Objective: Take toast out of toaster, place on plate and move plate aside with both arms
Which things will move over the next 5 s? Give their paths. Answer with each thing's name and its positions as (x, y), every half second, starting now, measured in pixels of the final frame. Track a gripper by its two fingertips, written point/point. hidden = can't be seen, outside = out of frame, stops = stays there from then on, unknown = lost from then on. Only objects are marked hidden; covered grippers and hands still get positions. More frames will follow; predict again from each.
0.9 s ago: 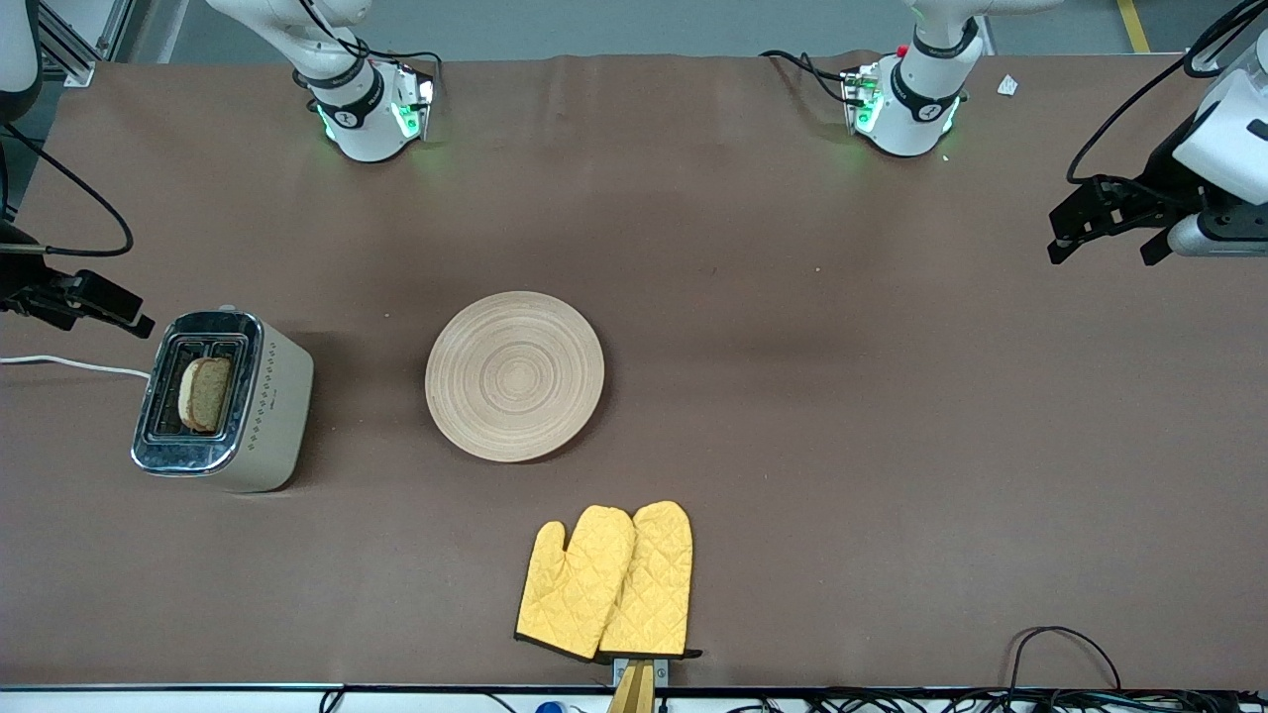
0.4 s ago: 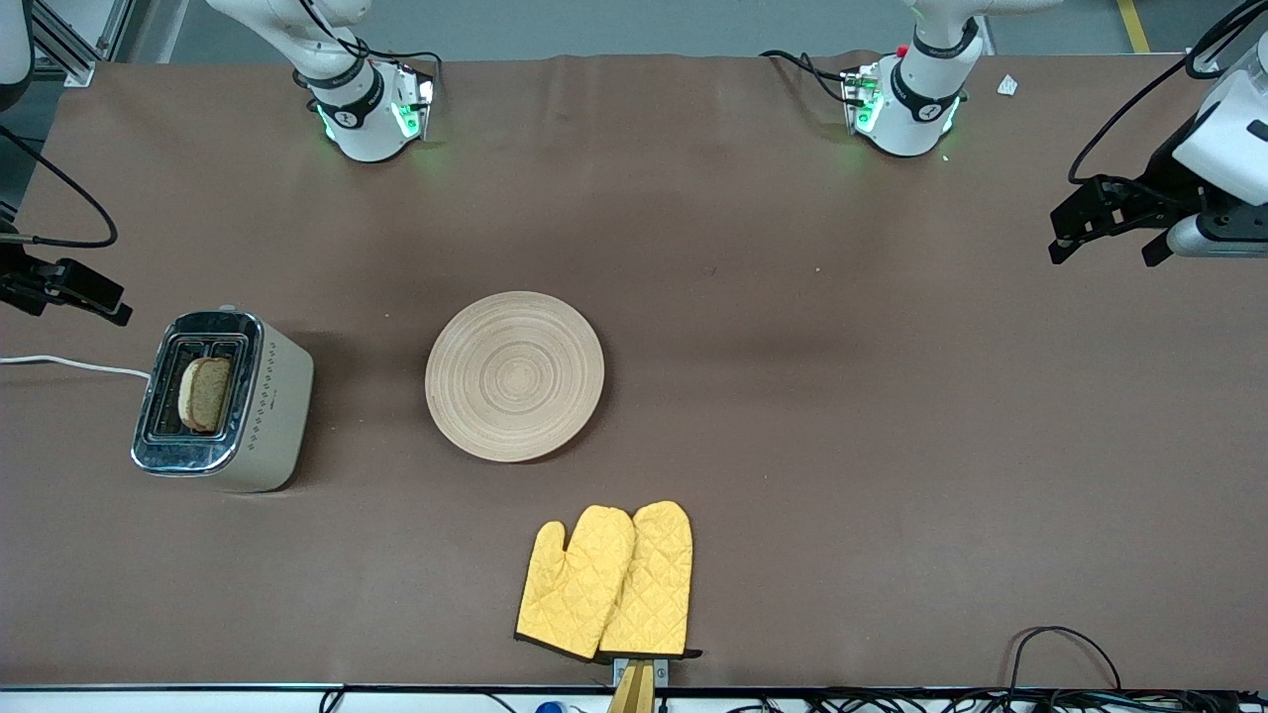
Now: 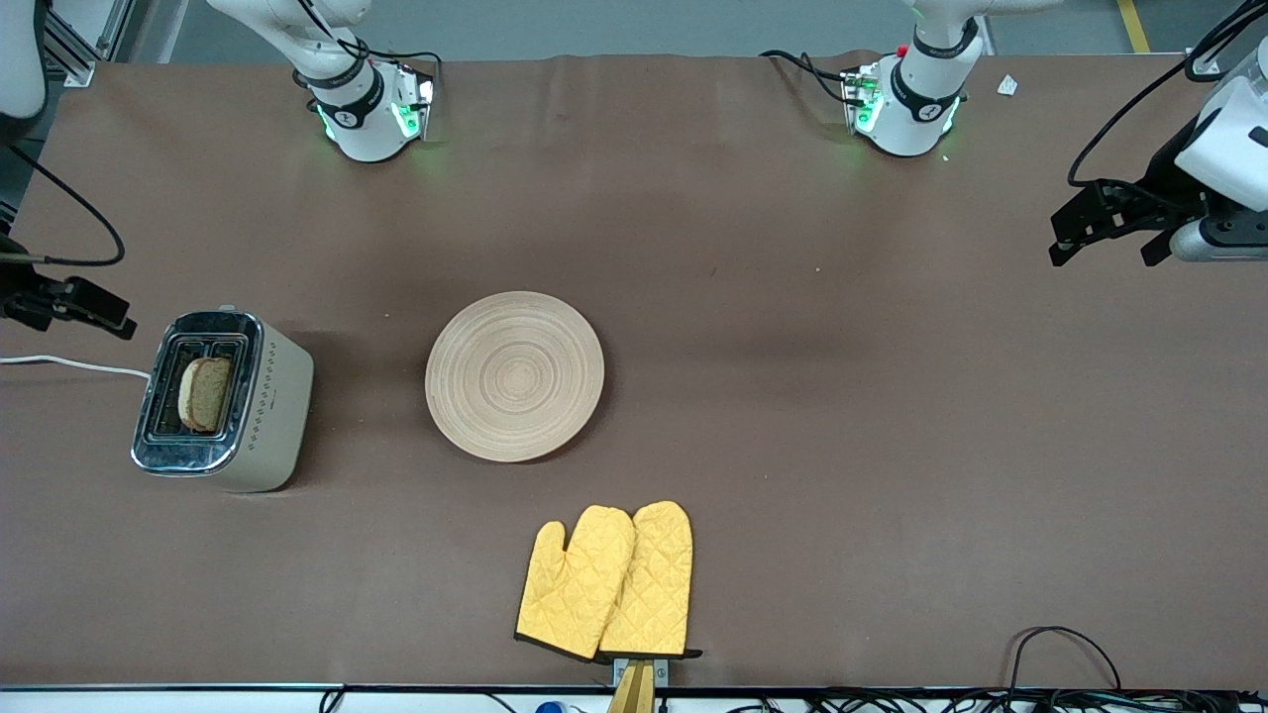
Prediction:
slice of toast: (206, 398) (206, 398) (209, 398) (252, 398) (295, 398) (445, 391) (530, 387) (515, 389) (503, 390) (503, 392) (547, 412)
round wooden plate: (515, 376) (515, 376) (515, 376) (515, 376) (515, 376) (515, 376) (516, 376) (518, 376) (519, 377) (519, 379) (563, 399)
robot's left gripper: (1056, 260)/(1140, 260) (1050, 264)/(1133, 264) (1049, 265)/(1132, 266) (1049, 265)/(1132, 266) (1048, 266)/(1131, 266) (961, 292)/(1026, 297) (778, 363)/(819, 360) (654, 386)/(694, 378) (575, 387)/(615, 385) (575, 388)/(588, 389) (617, 410)/(623, 412)
robot's right gripper: (51, 324)/(128, 332) (133, 387)/(194, 394) (185, 393)/(228, 395) (169, 409)/(178, 409) (235, 399)/(241, 399) (465, 405)/(471, 404) (493, 394)/(499, 393) (457, 401)/(474, 397) (316, 391)/(371, 380) (146, 362)/(217, 356) (94, 305)/(171, 302)

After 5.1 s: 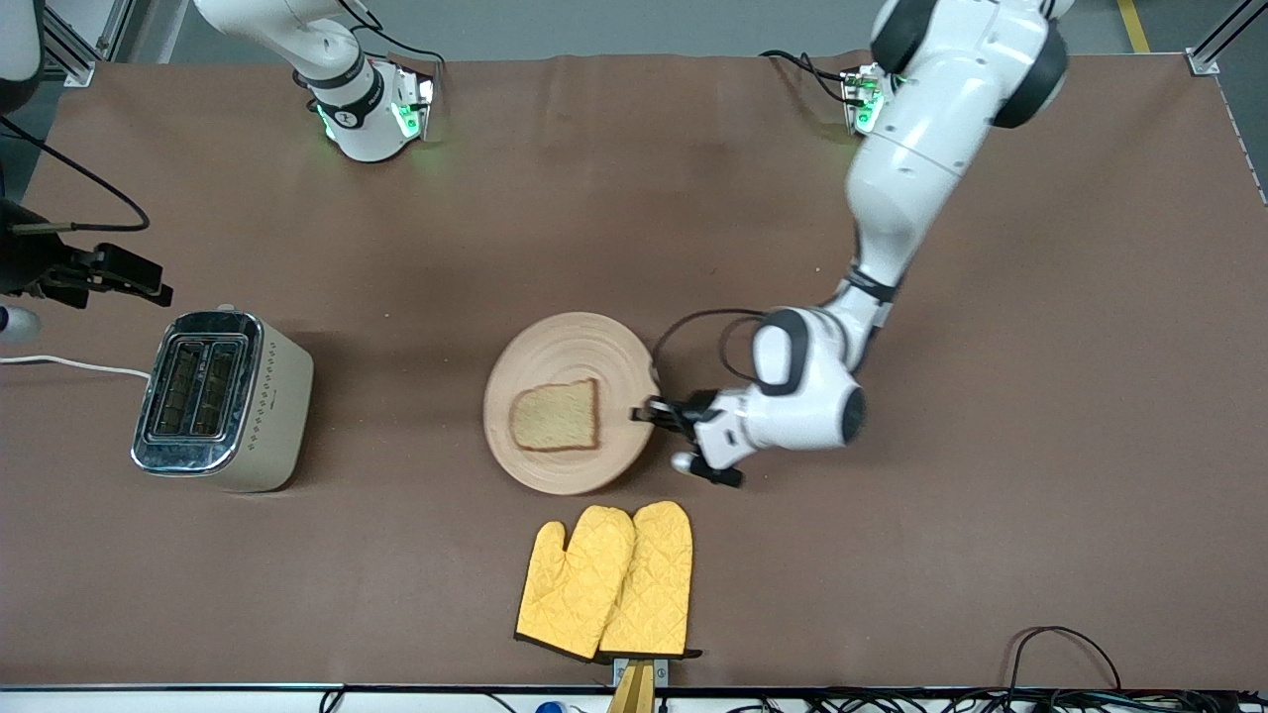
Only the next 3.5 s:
slice of toast: (555, 416) (749, 426) (869, 422) (890, 422) stops
round wooden plate: (571, 402) (769, 414) (887, 410) (908, 410) stops
robot's left gripper: (633, 415)/(638, 417) (833, 437)/(835, 440) (957, 428)/(957, 430) (978, 426)/(979, 431) (1019, 442)/(1045, 470) (983, 428)/(1048, 455) (1055, 323)/(1143, 335) (1051, 272)/(1137, 277)

